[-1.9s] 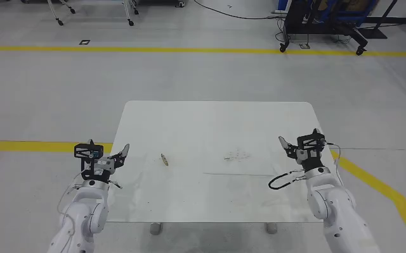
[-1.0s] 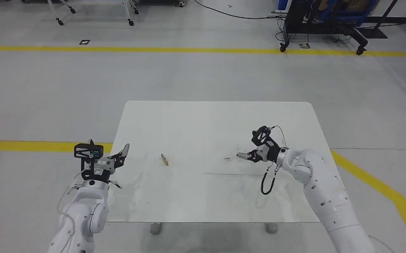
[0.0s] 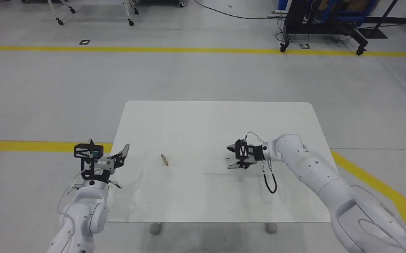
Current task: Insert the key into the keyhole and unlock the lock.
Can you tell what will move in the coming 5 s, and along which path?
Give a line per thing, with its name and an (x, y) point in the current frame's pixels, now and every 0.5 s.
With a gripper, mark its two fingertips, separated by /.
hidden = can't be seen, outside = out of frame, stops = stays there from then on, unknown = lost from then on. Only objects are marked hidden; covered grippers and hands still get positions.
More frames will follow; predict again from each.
small silver key: (228, 158) (226, 154) (225, 151) (223, 145) (221, 140) (220, 135) (210, 131) (207, 130) (207, 130) (207, 130) (210, 130)
robot's left gripper: (93, 140)/(134, 146) (93, 140)/(134, 146) (93, 140)/(134, 146) (93, 140)/(134, 146) (111, 138)/(147, 141) (127, 134)/(157, 138) (176, 134)/(168, 120) (197, 130)/(195, 123) (202, 131)/(207, 132) (205, 130)/(207, 130) (209, 129)/(210, 129)
robot's right gripper: (229, 171)/(229, 148) (226, 164)/(225, 155) (224, 155)/(224, 155) (224, 145)/(224, 145) (221, 139)/(221, 139) (221, 134)/(221, 134) (216, 126)/(216, 126) (209, 126)/(209, 126) (207, 129)/(207, 129) (209, 129)/(209, 129) (211, 129)/(211, 129)

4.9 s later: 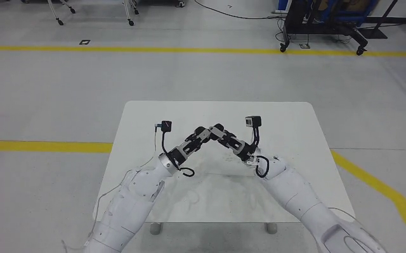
small silver key: (210, 130) (211, 130) (210, 128) (206, 122) (207, 131) (209, 144) (211, 156) (214, 157) (216, 154) (216, 154) (229, 148)
robot's left gripper: (210, 131)/(211, 131) (210, 131)/(212, 131) (209, 129)/(210, 129) (202, 122)/(202, 122) (206, 129)/(206, 129) (206, 154)/(206, 154) (211, 154)/(211, 154) (210, 154)/(210, 154) (201, 145)/(201, 146) (182, 137)/(197, 150) (149, 158)/(176, 177)
robot's right gripper: (210, 129)/(210, 129) (212, 128)/(212, 128) (212, 127)/(212, 127) (217, 126)/(212, 124) (223, 128)/(214, 125) (216, 154)/(212, 148) (211, 160)/(210, 158) (214, 159)/(214, 158) (215, 158)/(215, 158) (216, 156)/(216, 156) (228, 149)/(228, 149)

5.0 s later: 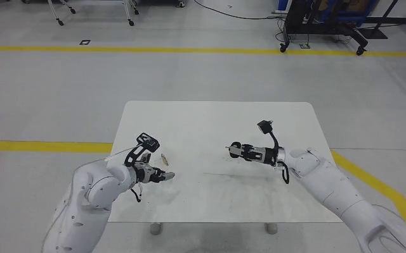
small silver key: (229, 148) (229, 148) (229, 148) (229, 148) (229, 148) (229, 148) (229, 148) (229, 148) (226, 146) (220, 133) (213, 124)
brass padlock: (164, 159) (164, 159) (165, 160) (165, 160) (166, 161) (166, 163) (170, 159) (174, 151) (178, 137) (185, 137) (194, 146)
robot's left gripper: (149, 158)/(176, 177) (151, 158)/(179, 163) (160, 157)/(168, 158) (161, 155)/(170, 156) (168, 157)/(168, 157) (168, 161)/(169, 161) (170, 160)/(170, 160) (174, 148)/(174, 148) (177, 139)/(177, 139) (182, 132)/(182, 132) (193, 147)/(193, 147)
robot's right gripper: (228, 149)/(228, 149) (228, 149)/(228, 149) (228, 149)/(228, 149) (228, 149)/(228, 149) (228, 149)/(228, 149) (228, 149)/(228, 149) (228, 149)/(228, 149) (228, 149)/(228, 149) (228, 149)/(228, 149) (220, 132)/(220, 132) (214, 122)/(214, 122)

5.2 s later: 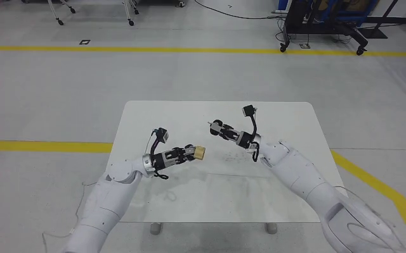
small silver key: (211, 123) (204, 133) (207, 130) (212, 127) (216, 123) (210, 127) (205, 129) (204, 126) (203, 125) stops
brass padlock: (197, 152) (200, 149) (192, 148) (194, 140) (196, 132) (194, 125) (195, 123) (196, 123) (194, 121) stops
robot's left gripper: (197, 149)/(197, 149) (200, 145)/(200, 145) (196, 141)/(196, 141) (200, 131)/(200, 131) (201, 125)/(201, 125) (191, 117)/(191, 117) (195, 116)/(195, 116) (197, 116)/(197, 116) (195, 115)/(195, 114) stops
robot's right gripper: (210, 125)/(210, 125) (203, 136)/(203, 136) (207, 132)/(207, 132) (211, 129)/(211, 129) (217, 123)/(217, 123) (207, 132)/(207, 132) (204, 129)/(204, 129) (205, 126)/(205, 126) (203, 127)/(203, 127) (201, 125)/(201, 126) (199, 126)/(200, 126)

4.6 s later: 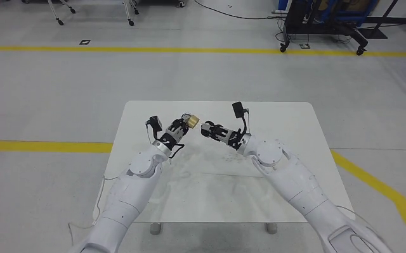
brass padlock: (192, 120) (194, 121) (195, 121) (196, 121) (196, 121) (196, 121) (196, 121) (196, 120) (195, 119) (200, 120) (200, 122)
robot's left gripper: (191, 113)/(191, 113) (194, 114)/(194, 113) (196, 114)/(196, 114) (196, 115)/(196, 114) (196, 115)/(196, 115) (196, 114)/(195, 114) (196, 115)/(195, 115) (194, 114)/(194, 114) (196, 113)/(196, 112) (201, 113)/(200, 113) (201, 114)/(201, 114)
robot's right gripper: (201, 126)/(201, 126) (199, 126)/(199, 126) (199, 126)/(199, 126) (199, 125)/(199, 125) (196, 124)/(204, 129) (200, 124)/(206, 128) (202, 127)/(202, 127) (199, 123)/(204, 127) (208, 121)/(206, 129) (205, 128)/(202, 137) (206, 128)/(204, 133)

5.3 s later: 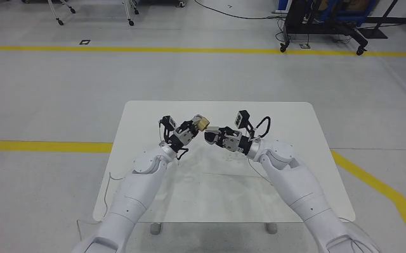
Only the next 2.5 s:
small silver key: (206, 128) (207, 128) (210, 128) (193, 137) (210, 148) (226, 159)
brass padlock: (202, 123) (202, 124) (204, 123) (197, 128) (209, 141) (221, 153)
robot's left gripper: (203, 116)/(203, 116) (203, 116)/(203, 116) (203, 117)/(203, 117) (200, 116)/(200, 116) (222, 148)/(222, 148) (216, 149)/(226, 142)
robot's right gripper: (206, 127)/(205, 133) (208, 129)/(208, 129) (210, 126)/(210, 126) (235, 111)/(226, 129) (275, 100)/(261, 126) (275, 100)/(261, 126)

